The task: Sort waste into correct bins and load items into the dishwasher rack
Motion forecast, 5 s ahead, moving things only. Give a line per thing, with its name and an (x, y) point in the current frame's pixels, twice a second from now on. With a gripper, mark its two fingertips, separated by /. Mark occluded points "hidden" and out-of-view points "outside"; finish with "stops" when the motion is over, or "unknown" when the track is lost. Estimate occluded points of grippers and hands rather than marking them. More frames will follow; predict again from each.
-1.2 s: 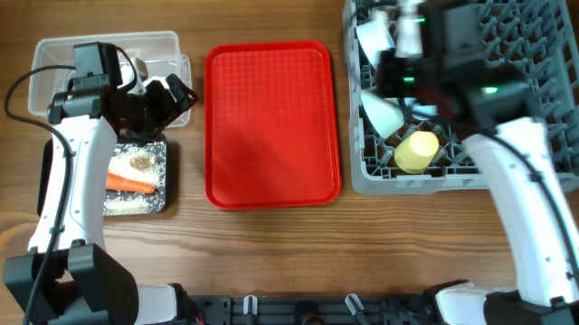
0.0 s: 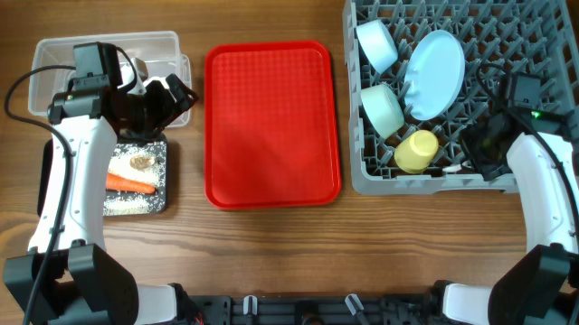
white plastic utensil: (469, 165) (464, 168) (457, 175) stops
robot's left gripper: (164, 124)/(197, 98) (164, 124)/(197, 98) (164, 124)/(197, 98) (164, 124)/(197, 98) (164, 124)/(197, 98) (164, 124)/(197, 98) (164, 124)/(197, 98) (164, 124)/(197, 98) (164, 124)/(196, 97) (152, 81)/(205, 84) (139, 146)/(189, 147)
robot's right gripper: (477, 158)/(478, 160) (471, 137)/(484, 176) (477, 125)/(502, 169) (514, 114)/(554, 152) (494, 115)/(556, 130) (425, 158)/(471, 163) stops

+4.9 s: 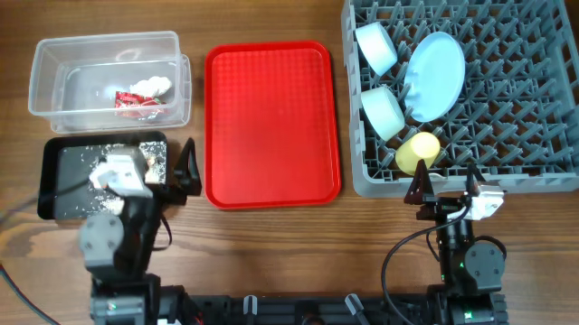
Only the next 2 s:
robot's left gripper: (138, 137)/(189, 139) (151, 163)/(197, 165) (160, 169)/(203, 171) stops

